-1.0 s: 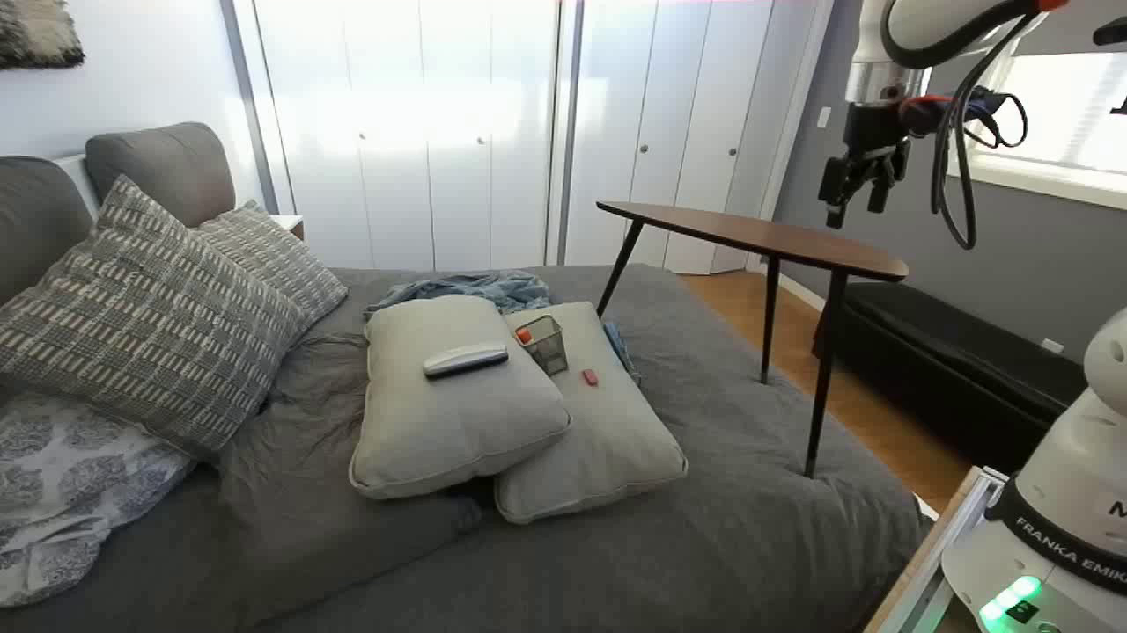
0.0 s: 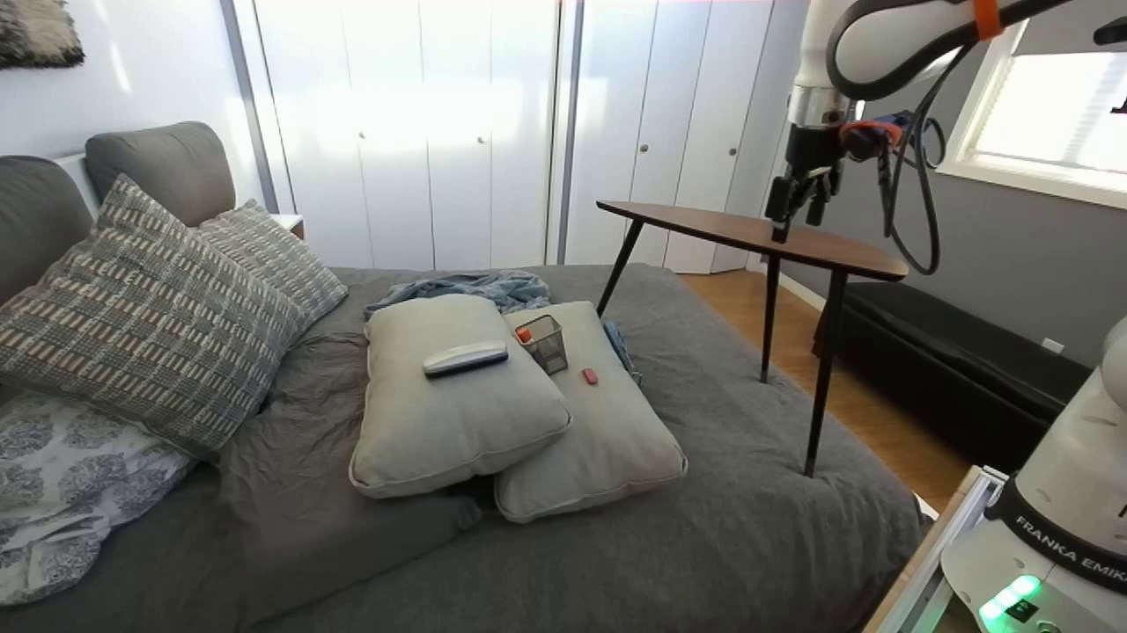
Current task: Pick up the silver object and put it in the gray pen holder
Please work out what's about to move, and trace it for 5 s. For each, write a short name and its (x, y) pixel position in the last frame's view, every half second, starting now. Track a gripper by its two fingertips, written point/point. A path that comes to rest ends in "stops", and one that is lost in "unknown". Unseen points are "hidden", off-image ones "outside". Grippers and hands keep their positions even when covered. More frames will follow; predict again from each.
gripper: (813, 224)/(781, 240) (732, 220)/(713, 239) (668, 227)/(662, 245) (613, 247)/(621, 262) (602, 254)/(612, 269) (585, 266)/(599, 281) (533, 304)/(552, 321) (505, 326)/(523, 343) (506, 330)/(521, 347) (496, 345)/(504, 364) (500, 344)/(506, 359)

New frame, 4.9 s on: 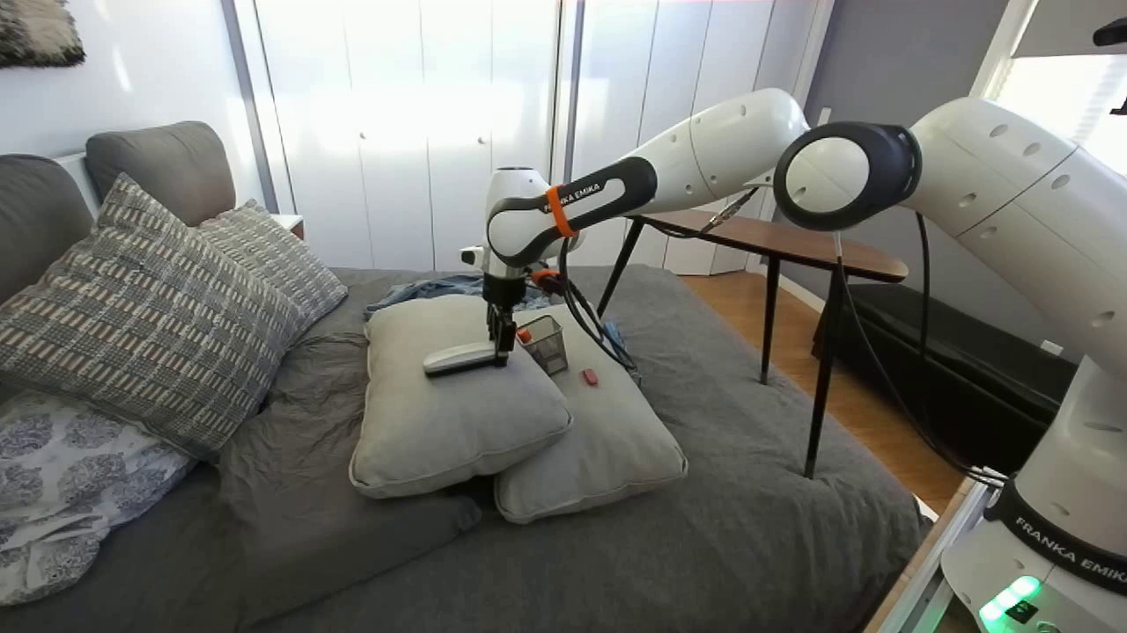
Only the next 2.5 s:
silver oblong case: (465, 360) (518, 328) (568, 300) (602, 294) (598, 291) (572, 290)
gripper: (496, 348)/(502, 364) (535, 305)/(544, 320) (596, 267)/(607, 280) (629, 259)/(641, 273) (613, 245)/(627, 263) (578, 258)/(591, 278)

